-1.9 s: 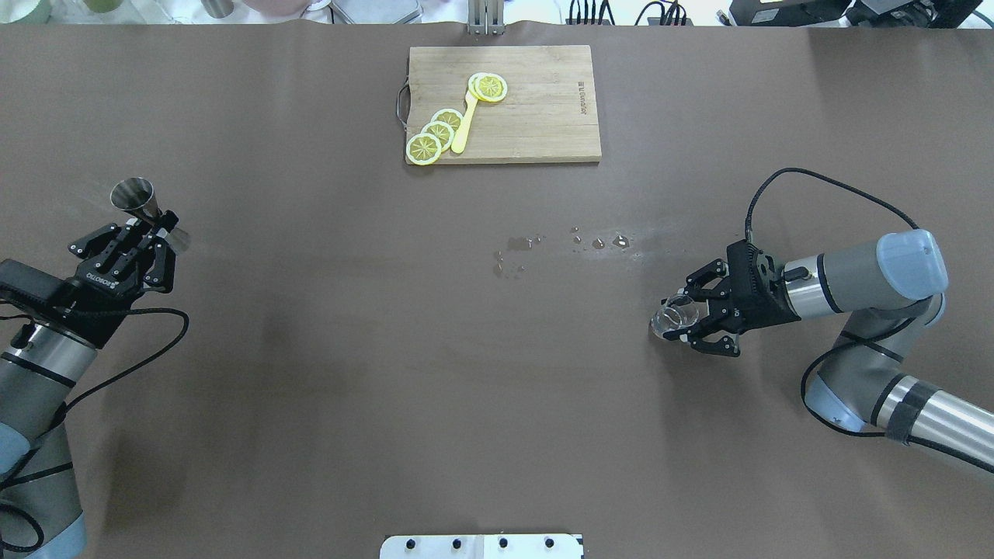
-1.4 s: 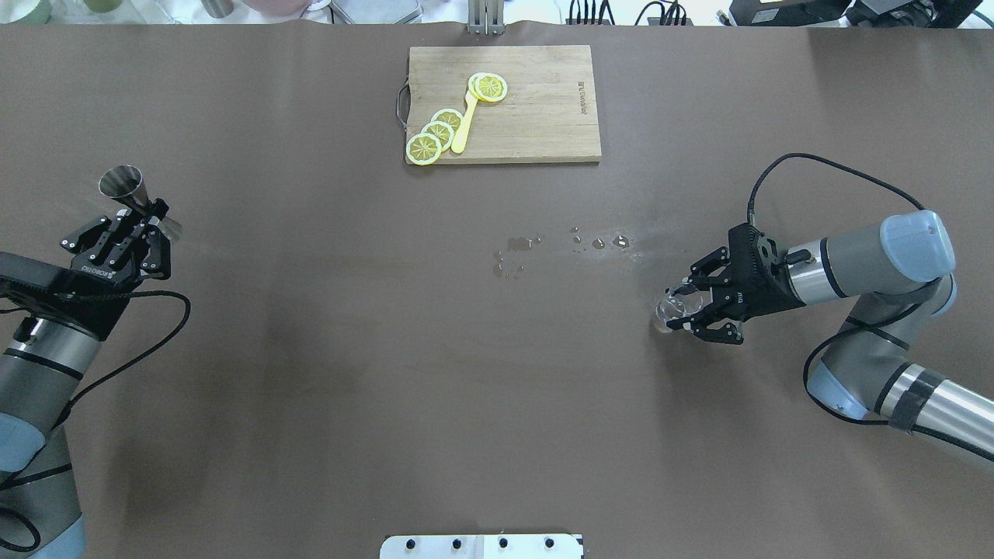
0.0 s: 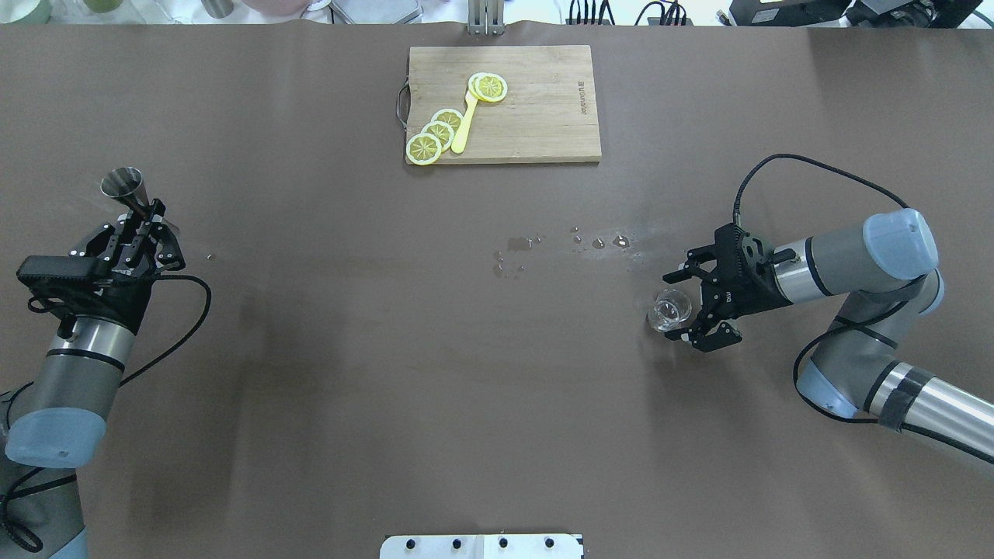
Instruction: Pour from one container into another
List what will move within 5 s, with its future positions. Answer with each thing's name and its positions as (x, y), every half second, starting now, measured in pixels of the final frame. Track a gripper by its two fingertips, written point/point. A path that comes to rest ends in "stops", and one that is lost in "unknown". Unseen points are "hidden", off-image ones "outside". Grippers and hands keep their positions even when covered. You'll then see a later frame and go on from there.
steel double-cone jigger: (144, 206) (142, 226) (130, 238) (123, 238) (121, 240) (120, 244) (128, 263) (139, 288) (143, 299) (146, 308) (148, 314)
robot's left gripper: (145, 201)/(160, 202) (143, 223)/(159, 223) (131, 231)/(147, 230) (126, 229)/(142, 227) (122, 231)/(138, 228) (122, 235)/(138, 232) (129, 249)/(144, 246) (138, 281)/(153, 279) (139, 292)/(154, 290) (145, 300)/(159, 298) (147, 305)/(161, 303)
robot's right gripper: (666, 334)/(665, 282) (676, 312)/(676, 260) (677, 315)/(675, 263) (677, 324)/(673, 272) (700, 291)/(702, 244) (774, 175)/(796, 141) (850, 114)/(897, 94) (936, 106)/outside outside outside outside

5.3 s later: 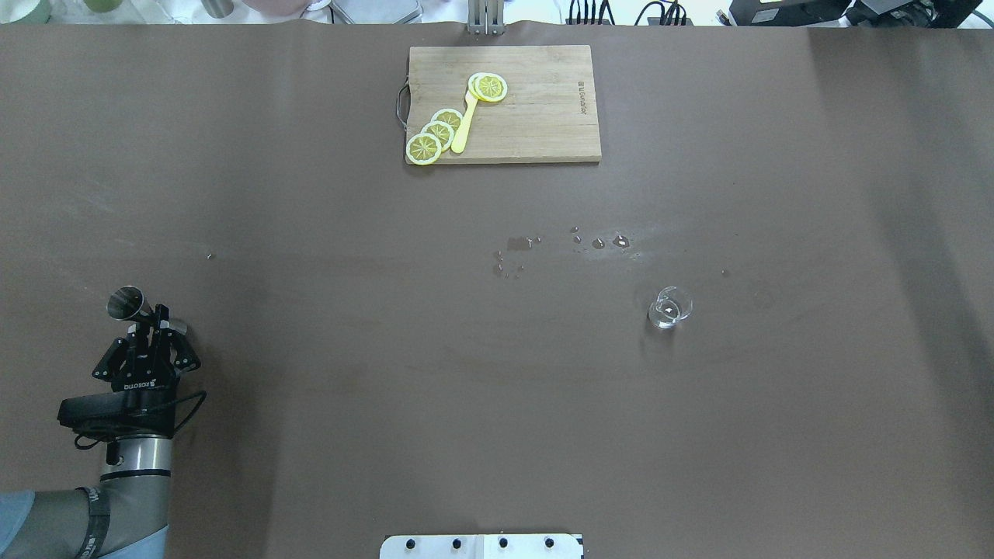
robot's left gripper: (148, 307)/(162, 305) (148, 312)/(169, 310) (124, 320)/(184, 314) (95, 307)/(162, 302) (83, 292)/(154, 287) (149, 279)/(226, 276) (176, 275)/(257, 277) (222, 245)/(296, 267) (211, 174)/(277, 209) (162, 138)/(217, 170) (33, 133)/(93, 148)

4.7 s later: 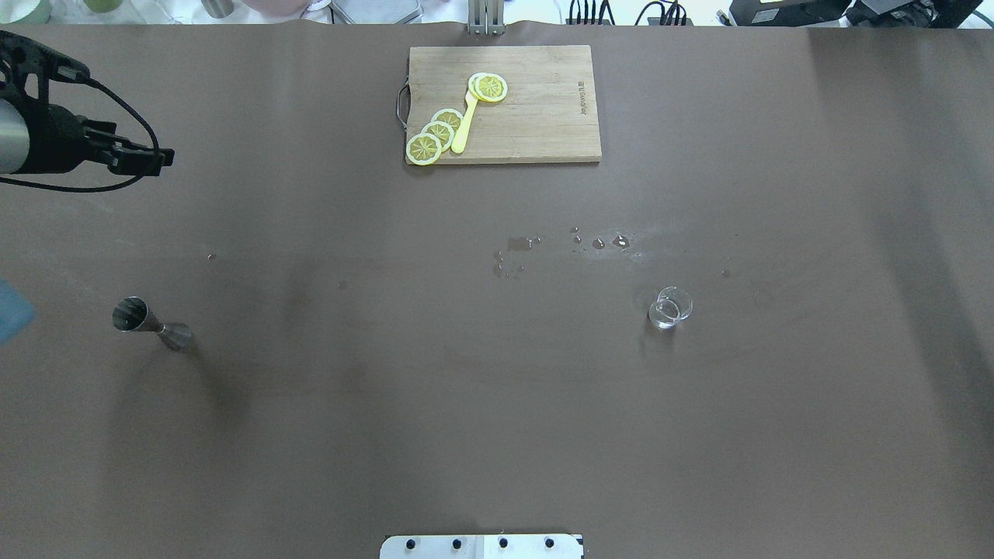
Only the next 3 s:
robot's left gripper: (113, 131)/(168, 157) outside/(33, 153) outside outside outside outside outside

